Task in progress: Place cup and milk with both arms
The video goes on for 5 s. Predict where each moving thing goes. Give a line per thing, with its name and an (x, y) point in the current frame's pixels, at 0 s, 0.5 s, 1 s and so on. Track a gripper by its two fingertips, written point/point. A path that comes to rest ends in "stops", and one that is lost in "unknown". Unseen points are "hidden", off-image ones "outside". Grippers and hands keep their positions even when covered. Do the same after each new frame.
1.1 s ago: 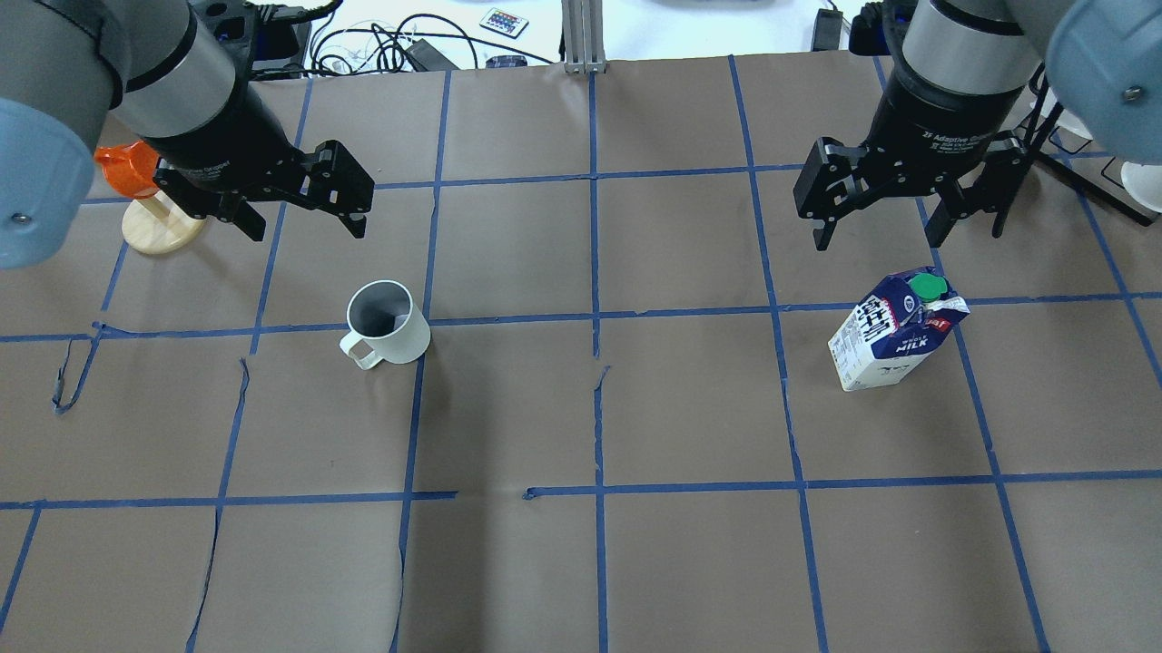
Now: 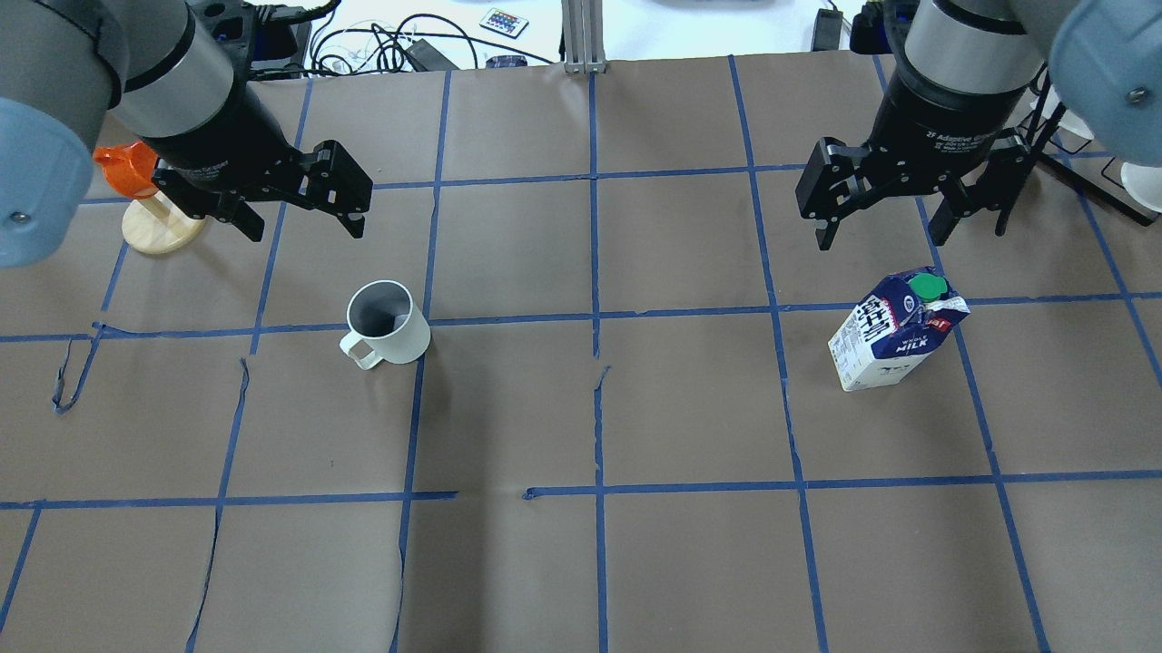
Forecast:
white mug: (387, 323) (387, 323) (387, 323) (387, 323) (387, 323) (387, 323) (385, 317) (380, 300) (418, 234) (517, 208) (564, 208)
robot's left gripper: (266, 234)/(358, 229) (266, 236)/(357, 230) (266, 236)/(357, 231) (274, 238)/(358, 232) (291, 256)/(361, 254) (318, 300)/(379, 302) (344, 309)/(360, 310) (347, 293)/(350, 293) (382, 233)/(386, 232) (494, 201)/(497, 200) (560, 215)/(563, 214)
robot's right gripper: (825, 242)/(928, 239) (825, 239)/(928, 235) (826, 238)/(929, 234) (826, 238)/(929, 234) (826, 241)/(927, 236) (855, 235)/(948, 218) (904, 247)/(992, 238) (891, 275)/(974, 268) (880, 311)/(959, 305) (882, 321)/(960, 316) (886, 321)/(962, 315)

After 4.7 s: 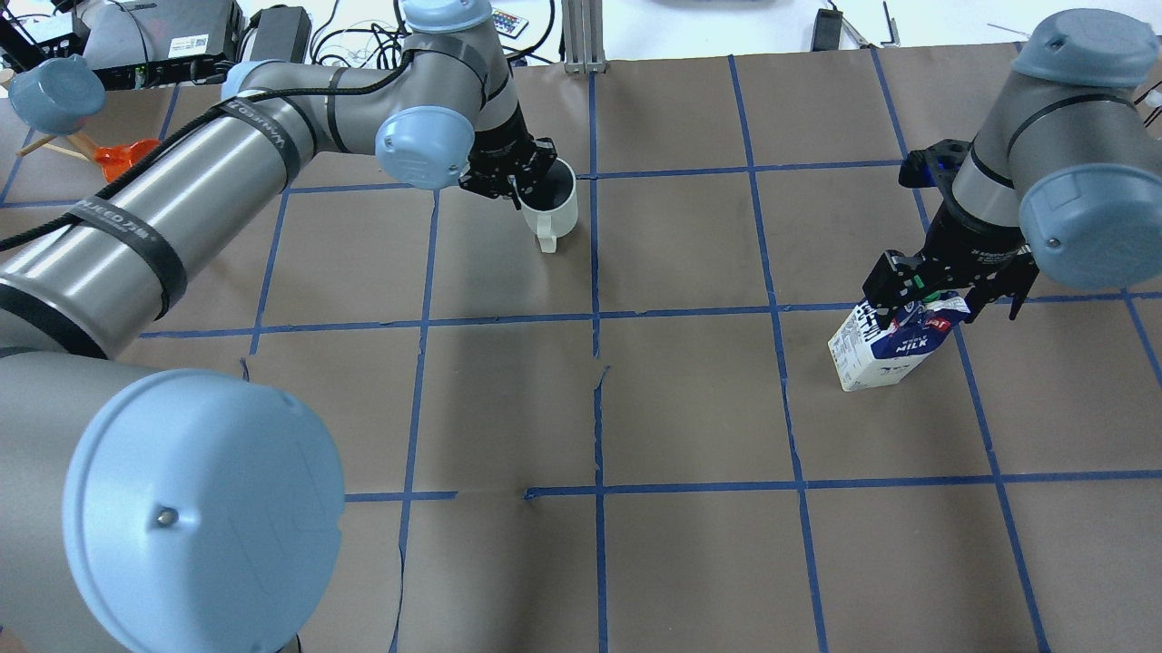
white mug: (548, 201) (572, 211) (595, 221) stops
blue and white milk carton: (893, 330) (899, 321) (905, 312) (896, 262) (852, 214) (777, 186) (709, 192) (674, 203) (665, 207) stops
robot's left gripper: (521, 204)/(524, 203) (571, 220)/(574, 219) (558, 222)/(587, 212) (477, 192)/(546, 173) (377, 228)/(456, 212) (304, 228)/(392, 212) (296, 212)/(387, 196) (295, 223)/(386, 210) stops
robot's right gripper: (883, 322)/(961, 317) (891, 321)/(955, 315) (911, 307)/(944, 304) (910, 243)/(940, 240) (859, 185)/(888, 182) (771, 159)/(799, 159) (699, 164)/(725, 167) (666, 178)/(691, 181) (650, 185)/(687, 188) (643, 165)/(716, 171) (707, 168)/(789, 172)

